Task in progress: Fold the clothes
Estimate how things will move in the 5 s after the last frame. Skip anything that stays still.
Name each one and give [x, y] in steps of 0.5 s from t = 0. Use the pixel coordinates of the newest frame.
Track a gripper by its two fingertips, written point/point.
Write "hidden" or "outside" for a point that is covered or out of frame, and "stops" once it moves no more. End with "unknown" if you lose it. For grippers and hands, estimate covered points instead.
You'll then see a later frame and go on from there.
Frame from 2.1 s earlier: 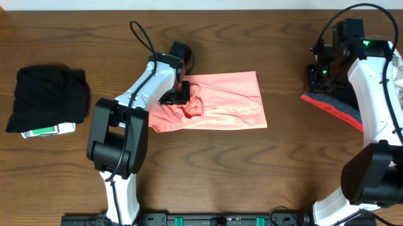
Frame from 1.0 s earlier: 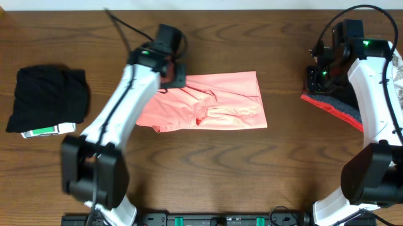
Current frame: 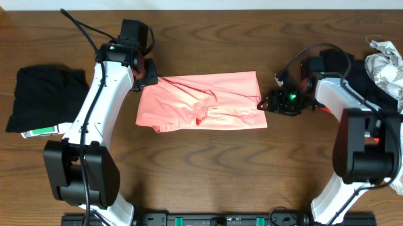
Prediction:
pink shirt: [203, 102] [202, 102] [212, 101] [229, 101] [253, 99] [242, 98] [237, 100] [231, 100] [226, 101] [222, 102] [220, 102]
robot's right gripper: [258, 107]/[271, 110] [244, 100]/[255, 104] [246, 104]/[247, 105] [272, 103]/[272, 103] [297, 86]/[297, 86] [250, 84]/[250, 84] [224, 96]/[224, 96] [209, 100]/[213, 100] [196, 103]/[203, 100] [183, 110]/[195, 102] [218, 81]/[234, 75]

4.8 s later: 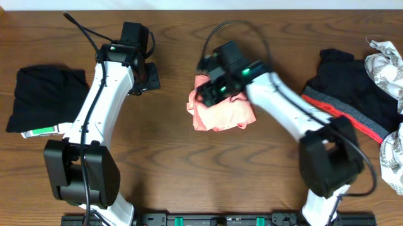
robot's left gripper: [136, 86]/[153, 83] [136, 86]/[153, 83] [136, 86]/[153, 83] [136, 86]/[153, 83] [136, 87]/[153, 83] [136, 87]/[153, 83] [136, 87]/[153, 83] [156, 80]/[173, 80] [236, 89]/[248, 94] [249, 121]/[259, 121] [240, 128]/[251, 128]
robot's right gripper: [198, 97]/[213, 89] [220, 87]/[232, 83] [216, 95]/[223, 92] [193, 77]/[206, 71] [220, 83]/[220, 83] [203, 91]/[203, 91] [191, 83]/[199, 80] [247, 60]/[263, 60] [317, 71]/[334, 78] stops

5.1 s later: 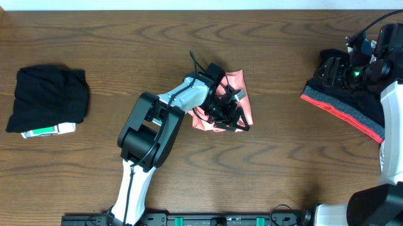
robot's left gripper: [240, 129]/[250, 129] [237, 121]/[246, 119] [200, 89]/[213, 83] [199, 94]/[214, 89] [183, 105]/[200, 101] [179, 105]/[196, 101] [172, 104]/[192, 98] [178, 97]/[200, 92] [190, 103]/[210, 99] [216, 115]/[219, 114] [210, 110]/[211, 110]
robot's right gripper: [314, 74]/[332, 79] [314, 76]/[332, 82] [298, 80]/[309, 80] [252, 92]/[258, 90] [234, 101]/[240, 100] [235, 100]/[241, 99] [230, 72]/[240, 69] [232, 90]/[241, 88] [233, 92]/[242, 90] stops

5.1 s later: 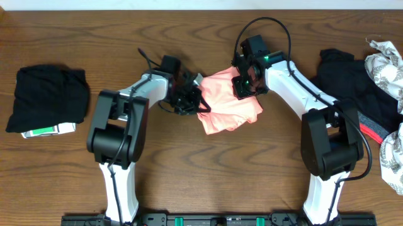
pink shirt: [228, 100] [163, 86] [105, 73] [55, 58] [33, 62] [41, 73] [48, 80] [51, 82] [49, 82] [47, 90] [46, 93]
robot's left gripper: [208, 108]/[209, 108] [154, 72]/[155, 72] [93, 75]/[93, 74] [27, 52]/[28, 51] [7, 53]/[8, 53] [22, 66]/[23, 65] [53, 87]/[54, 85] [56, 89]/[58, 86] [49, 88]/[49, 87] [53, 110]/[58, 94] [65, 98]/[67, 81]
robot's right gripper: [235, 94]/[245, 92] [269, 71]/[282, 69] [284, 75]/[297, 73] [284, 77]/[298, 75] [284, 77]/[298, 76] stops

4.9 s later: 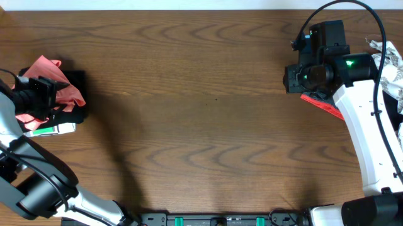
robot's left gripper: [66, 102]/[68, 84] [34, 66]/[41, 51] [34, 74]/[43, 61] [39, 93]/[45, 79] [37, 70]/[41, 59] [41, 55]/[53, 45] [54, 69]/[64, 58] [15, 70]/[26, 56] [13, 111]/[22, 93] [11, 118]/[21, 100] outside/[11, 67]

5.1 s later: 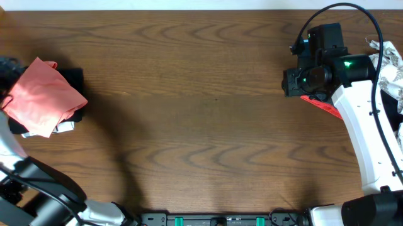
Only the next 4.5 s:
robot's left gripper: [7, 77]/[20, 60] [56, 96]/[69, 80] [63, 113]/[73, 97] [66, 92]/[81, 76] [105, 62]/[135, 58] [113, 82]/[143, 80] [98, 120]/[136, 120] [103, 153]/[139, 153] stops
robot's right gripper: [283, 85]/[300, 84] [283, 86]/[300, 85] [283, 86]/[300, 85] [280, 80]/[301, 78] [273, 66]/[306, 63] [278, 77]/[304, 75] [290, 119]/[327, 117] [293, 159]/[329, 158] [295, 161]/[332, 159] [293, 133]/[329, 129]

